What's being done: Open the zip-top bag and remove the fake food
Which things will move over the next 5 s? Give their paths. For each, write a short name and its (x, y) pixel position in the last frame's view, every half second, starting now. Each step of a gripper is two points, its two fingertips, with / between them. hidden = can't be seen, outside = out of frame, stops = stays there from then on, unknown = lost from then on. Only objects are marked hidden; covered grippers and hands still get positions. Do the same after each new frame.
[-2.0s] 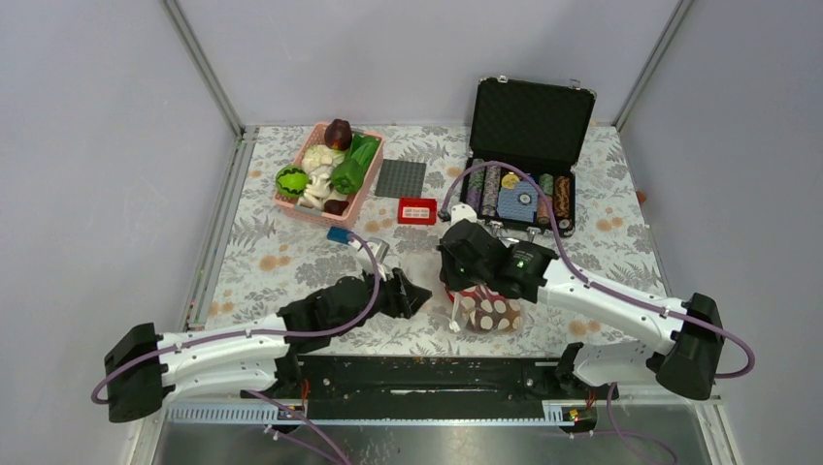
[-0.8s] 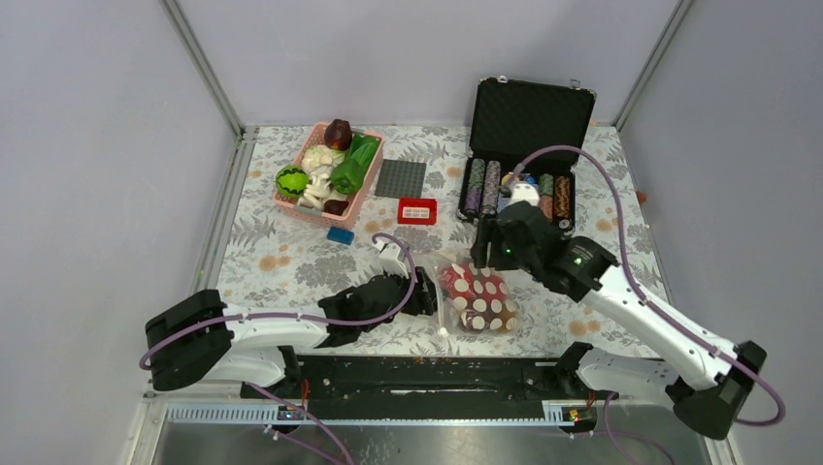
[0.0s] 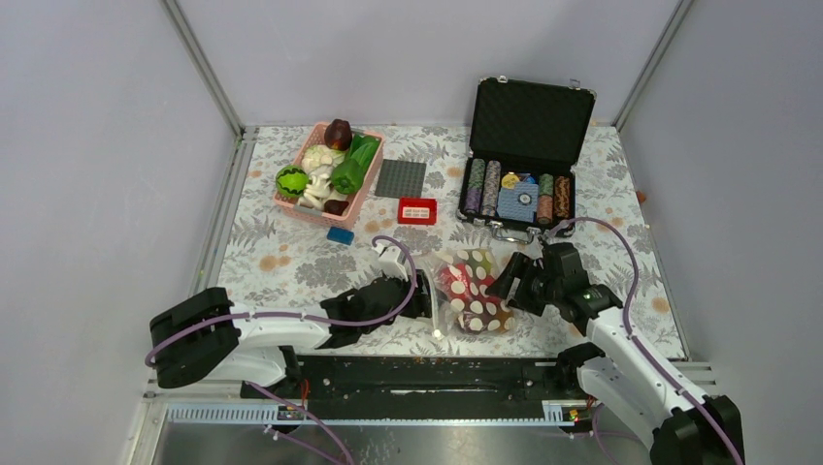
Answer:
orange-brown fake food: (499, 320) (494, 321) (492, 317) (488, 319) (487, 327) (485, 331) (483, 332) (481, 332) (482, 330) (484, 330) (489, 327)
robot's left gripper: (427, 292)/(446, 294) (428, 292)/(448, 294) (421, 296)/(446, 295) (423, 295)/(447, 292) (435, 298)/(458, 294) (447, 287)/(474, 284) (446, 291)/(474, 290) (440, 287)/(458, 287) (427, 287)/(448, 289) (432, 280)/(463, 281) (415, 297)/(444, 294)
robot's right gripper: (486, 290)/(508, 301) (492, 294)/(495, 295) (491, 289)/(491, 289) (481, 289)/(481, 289) (480, 299)/(480, 299) (478, 304)/(478, 304) (477, 306)/(477, 306) (478, 306)/(478, 306) (480, 303)/(480, 303) (480, 299)/(480, 299) (488, 286)/(488, 286)

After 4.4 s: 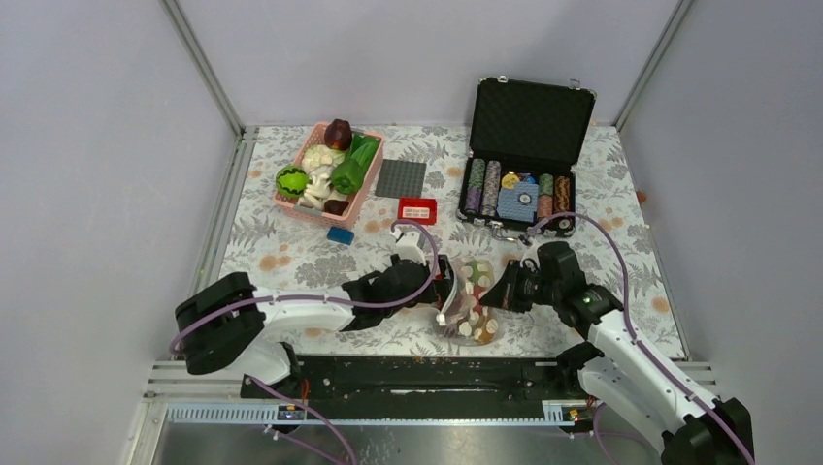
clear polka-dot zip-top bag: (469, 301) (469, 299) (468, 297) (469, 297) (470, 298) (473, 298) (475, 298) (480, 299) (475, 298) (459, 295) (447, 302)
dark red apple: (463, 325) (464, 324) (464, 323) (464, 322) (464, 322) (462, 320) (461, 320) (463, 319) (449, 315) (419, 304) (392, 288)
red bell pepper: (447, 286) (456, 285) (465, 283) (466, 283) (464, 284) (460, 284) (457, 285) (462, 285) (456, 285) (440, 285) (441, 291)
green fake vegetable: (477, 275) (485, 274) (493, 273) (494, 272) (491, 272) (482, 270) (476, 269) (473, 267) (472, 268) (466, 267) (464, 273)
orange-brown fake food: (484, 330) (488, 327) (493, 324) (495, 324) (494, 324) (491, 327) (489, 328) (496, 325) (484, 327) (468, 326) (463, 330)
robot's left gripper: (431, 280)/(463, 281) (416, 296)/(445, 293) (418, 294)/(446, 291) (418, 296)/(446, 292) (422, 293)/(449, 291) (446, 300)/(469, 303) (441, 315)/(464, 318) (454, 318)/(478, 323) (443, 319)/(463, 323) (401, 297)/(426, 301) (378, 287)/(401, 286)
robot's right gripper: (480, 301)/(480, 301) (487, 285)/(487, 285) (489, 287)/(489, 287) (490, 287)/(490, 287) (493, 288)/(493, 288) (493, 293)/(493, 293) stops

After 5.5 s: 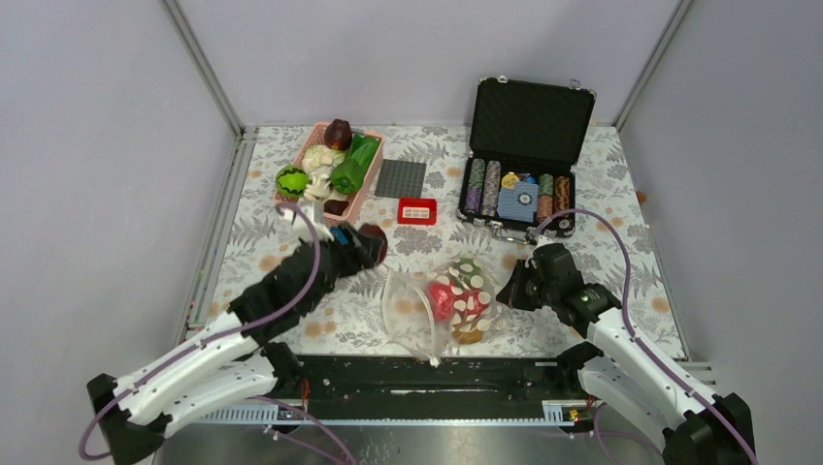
dark red apple: (370, 244) (336, 173) (322, 144) (325, 150) (330, 153) stops
robot's left gripper: (355, 244)/(379, 238) (307, 165)/(332, 151) (304, 143)/(327, 131) (313, 147)/(336, 141) (309, 145)/(340, 143) (309, 142)/(341, 139) (312, 134)/(344, 123) (339, 259)/(359, 248) (369, 308)/(380, 303) (391, 326)/(402, 323) (415, 310)/(429, 305)

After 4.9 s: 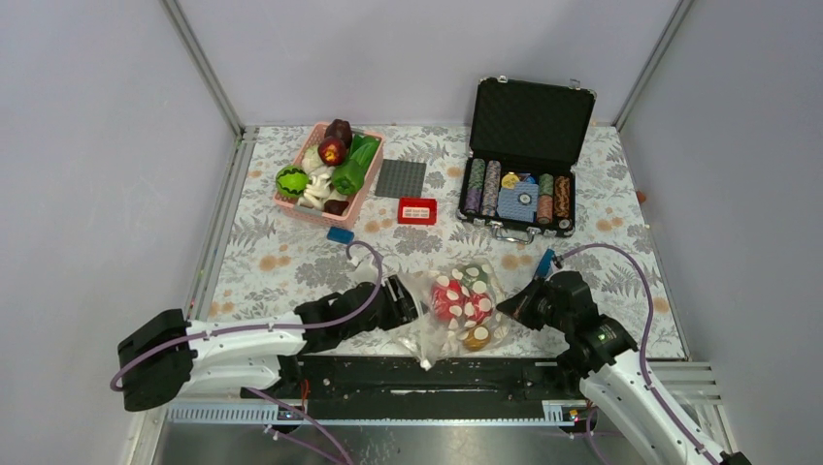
red bell pepper: (446, 299) (447, 295) (447, 294) (446, 294) (444, 293) (438, 292) (417, 287) (379, 254) (338, 204) (317, 180) (317, 172)
robot's left gripper: (413, 311)/(427, 307) (423, 304)/(442, 298) (422, 301)/(445, 297) (426, 300)/(452, 298) (431, 298)/(458, 297) (433, 296)/(451, 295) (411, 301)/(430, 302) (364, 282)/(384, 281) (327, 201)/(348, 194) (313, 187)/(332, 179) (307, 173)/(324, 162)

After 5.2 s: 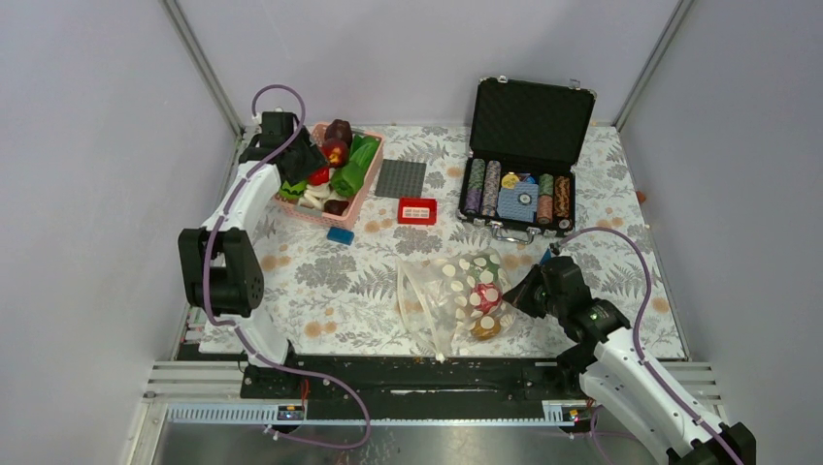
red bell pepper: (318, 172) (318, 164) (313, 161) (310, 161) (306, 161) stops
round red fruit: (485, 298) (485, 298) (485, 298) (485, 298) (485, 298) (485, 296) (473, 297) (452, 301) (445, 304) stops
green fake vegetable: (484, 272) (484, 272) (484, 272) (484, 272) (484, 272) (481, 274) (481, 273) (476, 281) (472, 285) stops
robot's left gripper: (308, 174)/(324, 163) (308, 167)/(325, 154) (306, 171)/(328, 154) (307, 172)/(331, 154) (314, 159)/(337, 141) (362, 220)/(385, 210) (370, 285)/(384, 280) (387, 306)/(400, 302) (398, 317)/(409, 314) (407, 316)/(418, 313) (423, 307)/(437, 303)
robot's right gripper: (504, 296)/(504, 296) (504, 296)/(504, 296) (504, 297)/(504, 297) (504, 297)/(504, 297) (504, 297)/(504, 297) (504, 292)/(504, 292) (499, 276)/(499, 276) (498, 277)/(498, 277) (498, 286)/(498, 286) (497, 289)/(497, 289) (494, 295)/(494, 295)

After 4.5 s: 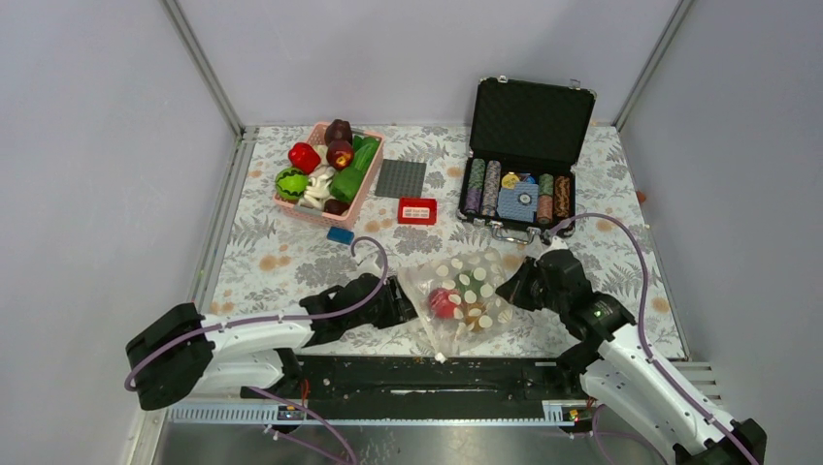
round red fruit: (444, 303) (444, 302) (445, 301) (441, 299) (431, 295) (420, 291) (392, 262) (358, 225) (324, 188) (314, 133) (321, 112)
robot's left gripper: (408, 315)/(420, 311) (422, 307)/(438, 303) (422, 307)/(446, 302) (432, 302)/(458, 298) (437, 305)/(458, 301) (419, 299)/(443, 299) (364, 286)/(389, 283) (323, 167)/(351, 160) (309, 176)/(334, 168) (299, 143)/(323, 132) (306, 119)/(329, 112)

